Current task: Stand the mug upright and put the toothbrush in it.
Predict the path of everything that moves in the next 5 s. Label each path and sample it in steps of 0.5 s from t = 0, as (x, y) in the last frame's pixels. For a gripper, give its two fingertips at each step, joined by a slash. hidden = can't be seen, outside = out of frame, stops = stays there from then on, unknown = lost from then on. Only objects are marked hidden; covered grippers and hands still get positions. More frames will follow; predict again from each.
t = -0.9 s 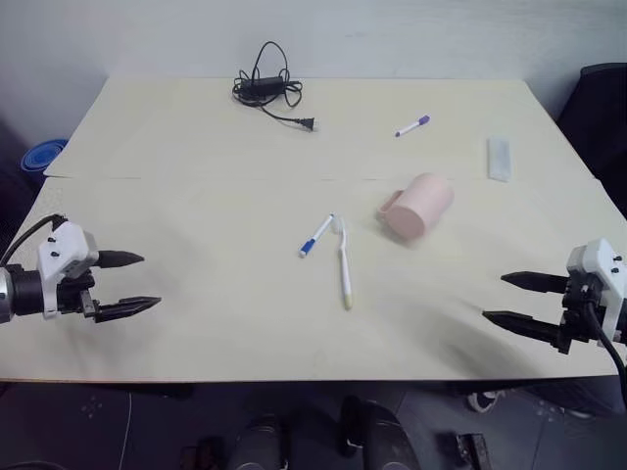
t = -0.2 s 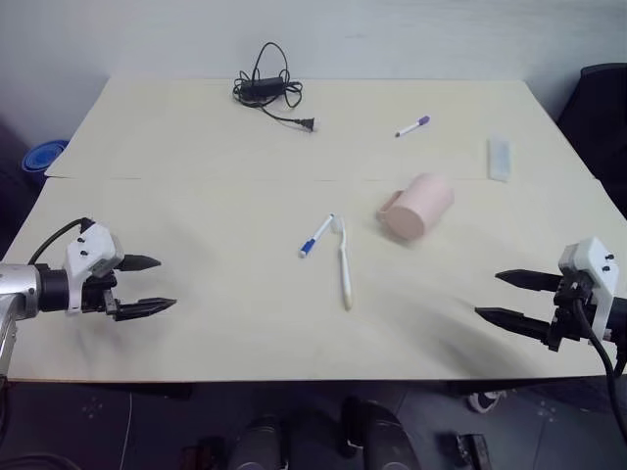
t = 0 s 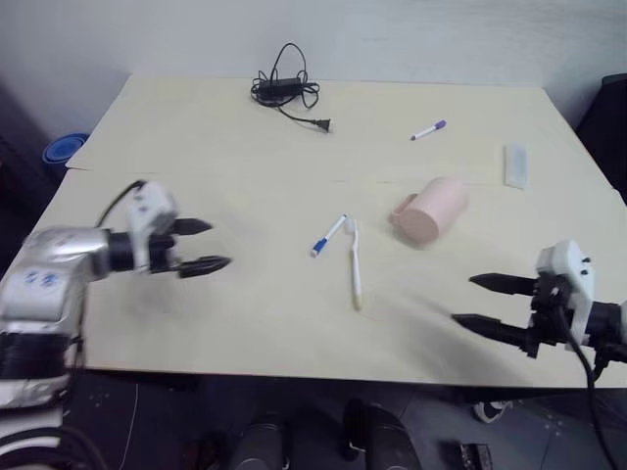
white marker with blue cap: (329, 236) (325, 236) (332, 235) (290, 225) (198, 229) (112, 250) (96, 254) (91, 257) (90, 258) (81, 264) (81, 262)
pink mug: (432, 210) (427, 209) (434, 211) (425, 207) (412, 205) (408, 205) (409, 205) (407, 206) (414, 211) (386, 165) (260, 212)
white toothbrush: (355, 264) (352, 263) (358, 264) (351, 263) (341, 262) (339, 262) (340, 261) (336, 262) (334, 262) (329, 263) (327, 262)
left gripper: (214, 226)/(232, 259) (304, 217)/(329, 238) (324, 221)/(340, 239) (286, 217)/(295, 227) (199, 228)/(206, 233) (123, 255)/(134, 260) (136, 216)/(159, 239) (193, 205)/(212, 236) (200, 203)/(220, 234) (201, 200)/(223, 229) (127, 244)/(156, 271)
right gripper: (468, 279)/(451, 316) (407, 267)/(388, 316) (404, 263)/(380, 310) (416, 251)/(389, 294) (409, 237)/(381, 277) (387, 212)/(357, 246) (368, 172)/(332, 185) (391, 179)/(357, 180) (395, 188)/(381, 187) (361, 148)/(353, 154) (237, 212)/(228, 222)

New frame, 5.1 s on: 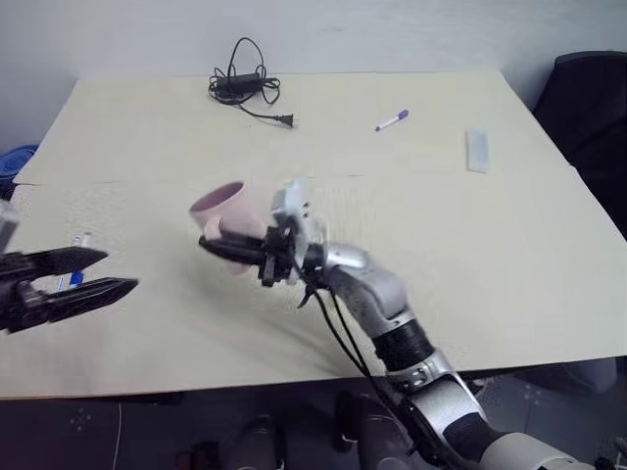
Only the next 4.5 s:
white marker with blue cap: (81, 261) (76, 264) hidden hidden hidden hidden (75, 262) (68, 266) (71, 265) (84, 258)
pink mug: (230, 226) (247, 253) (247, 254) (252, 251) (253, 250) (249, 251) (250, 252) (243, 253) (244, 252) (256, 248)
white toothbrush: (327, 261) (325, 261) (324, 262) (328, 262) (327, 259) (320, 244) (237, 149) (218, 162) (222, 219) (250, 215)
left gripper: (109, 255)/(139, 282) (114, 262)/(143, 293) (151, 255)/(170, 293) (194, 248)/(201, 298) (209, 241)/(212, 295) (195, 236)/(202, 288) (121, 233)/(145, 275) (116, 228)/(141, 269) (129, 221)/(152, 262) (137, 217)/(158, 259)
right gripper: (208, 231)/(199, 241) (235, 277)/(224, 300) (264, 264)/(254, 295) (309, 241)/(289, 266) (322, 241)/(307, 256) (319, 234)/(312, 241) (236, 140)/(223, 146) (216, 151)/(203, 157) (226, 167)/(204, 191) (357, 185)/(350, 229)

